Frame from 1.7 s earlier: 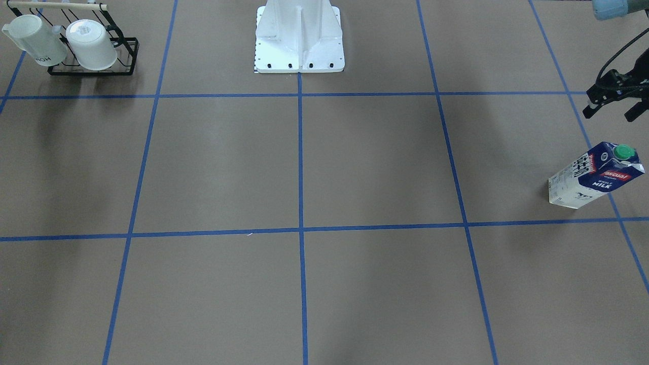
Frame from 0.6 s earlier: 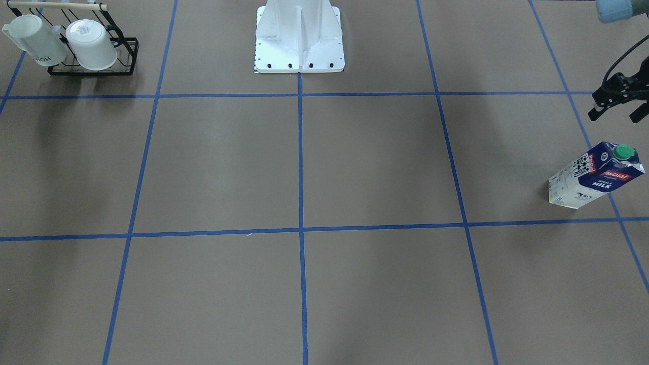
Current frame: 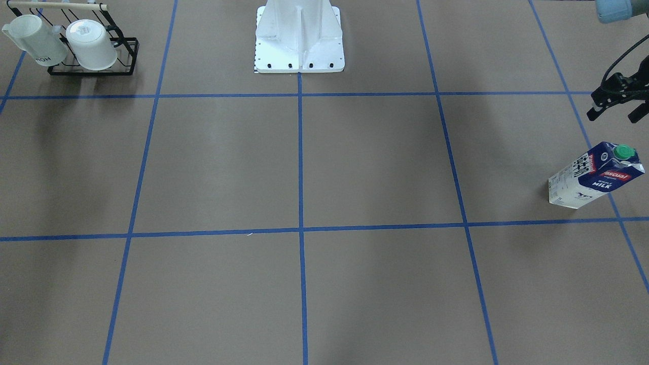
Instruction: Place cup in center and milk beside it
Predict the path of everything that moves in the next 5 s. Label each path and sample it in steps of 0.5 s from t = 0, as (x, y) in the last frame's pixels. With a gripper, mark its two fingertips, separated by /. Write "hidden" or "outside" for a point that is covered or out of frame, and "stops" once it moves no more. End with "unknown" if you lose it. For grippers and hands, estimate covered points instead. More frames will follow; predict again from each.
robot's left gripper: (629, 120)/(591, 118) (630, 121)/(591, 118) (631, 121)/(592, 119) (630, 126)/(592, 122) (623, 118)/(588, 115) (619, 118)/(586, 116) stops

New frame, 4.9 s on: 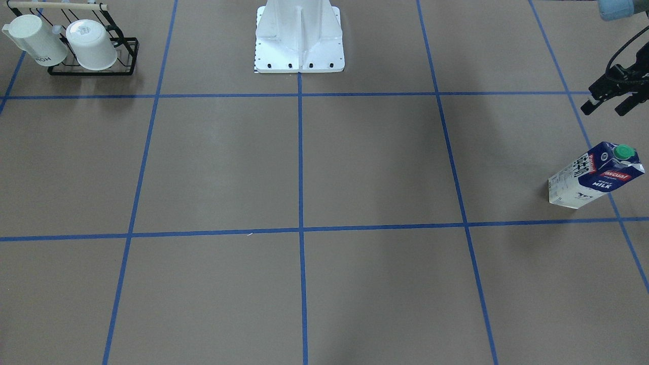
white mug with dark interior: hidden hidden hidden hidden (207, 193) (239, 201) (283, 212) (291, 215) (299, 219) (306, 222) (306, 222)
robot's left gripper: (617, 114)/(585, 113) (617, 114)/(585, 112) (617, 113)/(585, 112) (617, 114)/(585, 113) (617, 116)/(585, 116) (617, 115)/(586, 114) (617, 114)/(585, 113) (617, 113)/(585, 112) (617, 111)/(585, 109) (618, 112)/(586, 111) (635, 126)/(598, 124)
robot's right gripper: outside outside outside outside (152, 196)/(150, 197) (233, 214)/(232, 216) (268, 219)/(267, 220) (289, 223)/(287, 224) (297, 225)/(293, 229) (304, 216)/(271, 238) (160, 169)/(109, 186)

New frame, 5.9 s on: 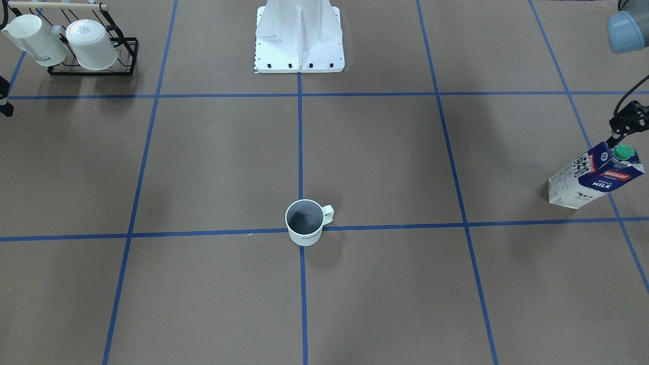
blue and white milk carton: (594, 176) (594, 176) (594, 176) (594, 176) (594, 176) (594, 176) (592, 178) (588, 180) (506, 199) (411, 220) (360, 240)
robot's left gripper: outside/(611, 146) outside/(612, 158) outside/(611, 159) outside/(610, 160) (643, 166)/(603, 160) (633, 168)/(595, 162) (625, 172)/(589, 166) (614, 177)/(589, 173) (583, 178)/(556, 176) (433, 209)/(405, 212) (380, 236)/(353, 239)
robot's right gripper: (26, 117)/outside (19, 121)/outside (23, 123)/outside (25, 126)/outside (27, 127)/outside (29, 129)/outside stops

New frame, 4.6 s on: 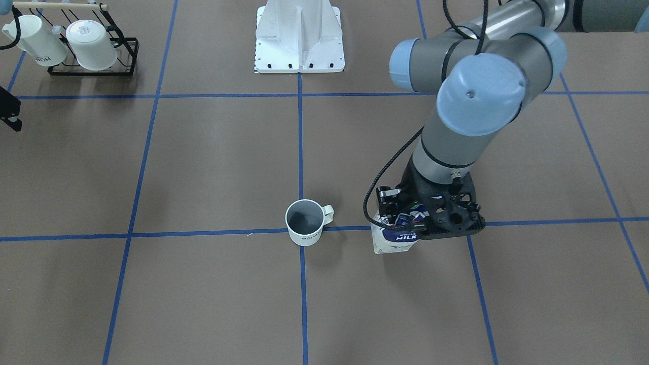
blue and white milk carton: (398, 223) (354, 243) (345, 245) stops
robot's left gripper: (422, 215)/(393, 217) (376, 238)/(349, 240) (367, 236)/(336, 239) (399, 223)/(352, 226) (536, 154)/(490, 153) (623, 129)/(578, 125) (628, 130)/(585, 127) (627, 137)/(584, 134) stops
robot's right gripper: (33, 131)/outside (33, 131)/outside (33, 131)/outside (33, 134)/outside (30, 136)/outside (6, 139)/outside outside outside outside outside outside

